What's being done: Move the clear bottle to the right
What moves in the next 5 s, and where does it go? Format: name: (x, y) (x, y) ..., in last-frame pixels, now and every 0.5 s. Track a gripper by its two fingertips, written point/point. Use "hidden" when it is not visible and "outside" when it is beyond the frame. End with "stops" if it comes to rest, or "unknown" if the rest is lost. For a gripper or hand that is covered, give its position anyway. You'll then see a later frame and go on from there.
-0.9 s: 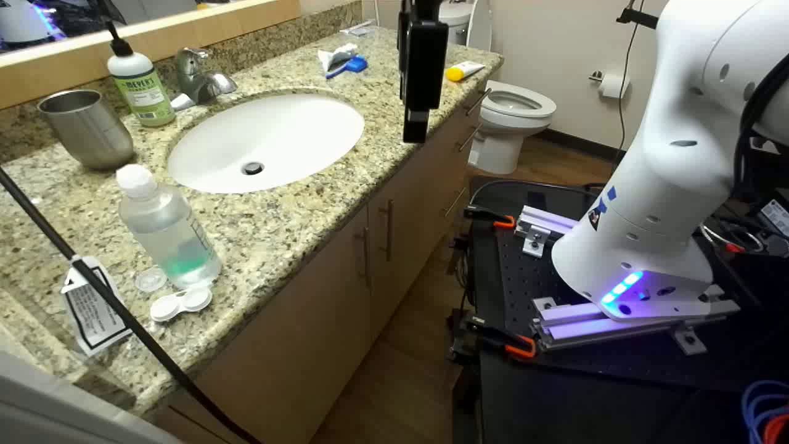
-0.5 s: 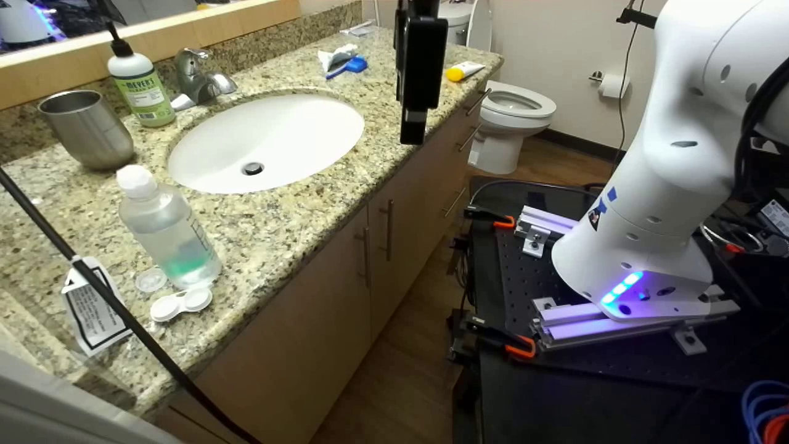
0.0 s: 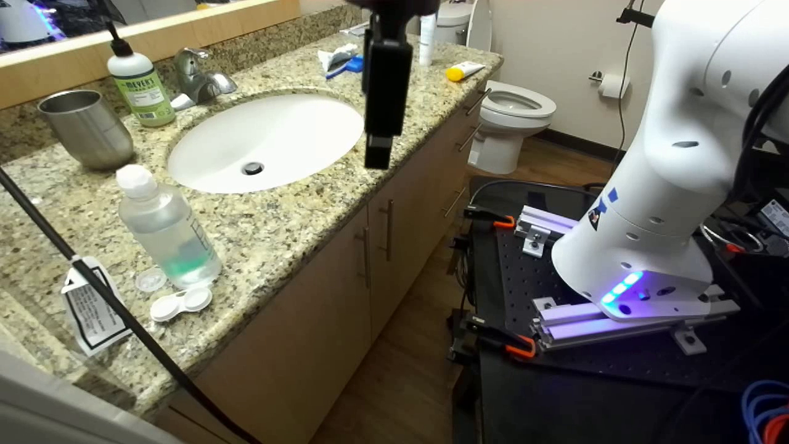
clear plastic bottle: (169, 229) (169, 229) (169, 229) (169, 229) (169, 229) (169, 229) (167, 232) (167, 176) (169, 82) (170, 6) hidden
black robot gripper: (376, 166)/(372, 126) (282, 193)/(302, 144) (188, 219)/(233, 162) (142, 229)/(197, 171) (130, 237)/(187, 179) (118, 232)/(179, 178) (123, 229)/(165, 191) outside outside outside outside

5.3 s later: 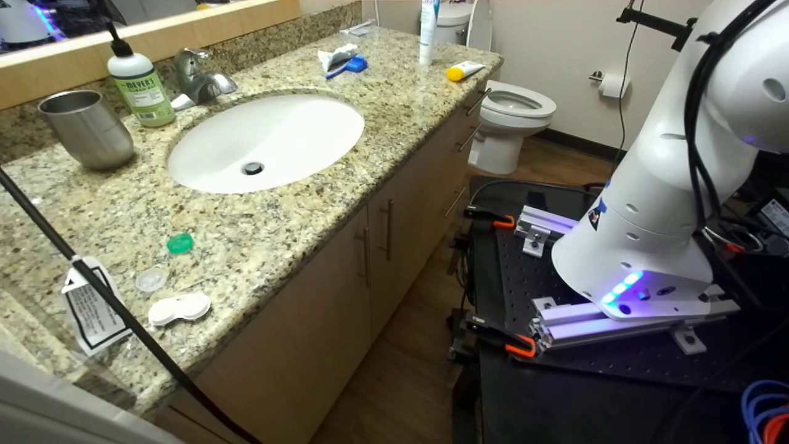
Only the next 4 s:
clear plastic bottle: hidden hidden hidden (400, 15) (393, 23) (409, 27) (406, 38) stops
black robot gripper: outside outside outside outside (380, 3)/(404, 7) (397, 8)/(420, 12) (394, 17)/(417, 22) (386, 20)/(414, 27) outside

